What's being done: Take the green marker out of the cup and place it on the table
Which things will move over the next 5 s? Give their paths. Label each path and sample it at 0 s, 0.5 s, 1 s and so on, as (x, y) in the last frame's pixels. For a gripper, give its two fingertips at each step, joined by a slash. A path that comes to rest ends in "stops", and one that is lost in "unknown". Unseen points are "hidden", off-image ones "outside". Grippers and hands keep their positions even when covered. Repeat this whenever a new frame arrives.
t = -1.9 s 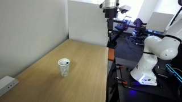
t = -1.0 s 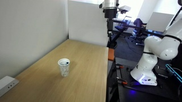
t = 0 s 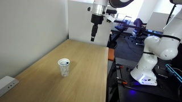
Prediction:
gripper: (93, 37)/(92, 41) (88, 40)/(86, 44) (82, 43)/(81, 47) (78, 46)/(76, 51) (76, 50)/(73, 55) (74, 52)/(71, 57) (74, 52)/(71, 58) (72, 54)/(69, 59) (70, 55)/(67, 60) (67, 55)/(64, 60) (66, 58)/(63, 62)

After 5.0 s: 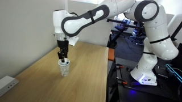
gripper: (66, 58)/(63, 62) (66, 59)/(63, 63) (66, 60)/(64, 63) (67, 60)/(65, 63) (67, 61)/(65, 64) (67, 61)/(65, 64) (67, 62)/(65, 64) (65, 63)/(65, 63) (65, 62)/(64, 63) stops

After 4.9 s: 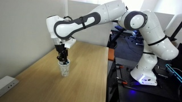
green marker: (65, 69) (65, 69) (65, 69) (65, 68) (64, 66) (64, 62) (64, 56) (65, 49) (68, 45) (73, 45) (78, 46)
gripper: (66, 62)/(65, 64) (67, 62)/(66, 64) (67, 62)/(66, 63) (66, 62)/(66, 63) (65, 60)/(64, 61) (64, 56)/(63, 57) (65, 50)/(64, 51) (66, 42)/(64, 43) (69, 37)/(68, 37) (74, 37)/(73, 38) (80, 42)/(78, 43)

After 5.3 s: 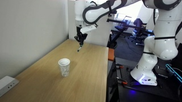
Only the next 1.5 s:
green marker: (80, 48) (83, 49) (86, 61) (85, 62)
gripper: (82, 44)/(80, 45) (84, 45)/(82, 46) (86, 44)/(81, 47) (87, 44)/(80, 46)

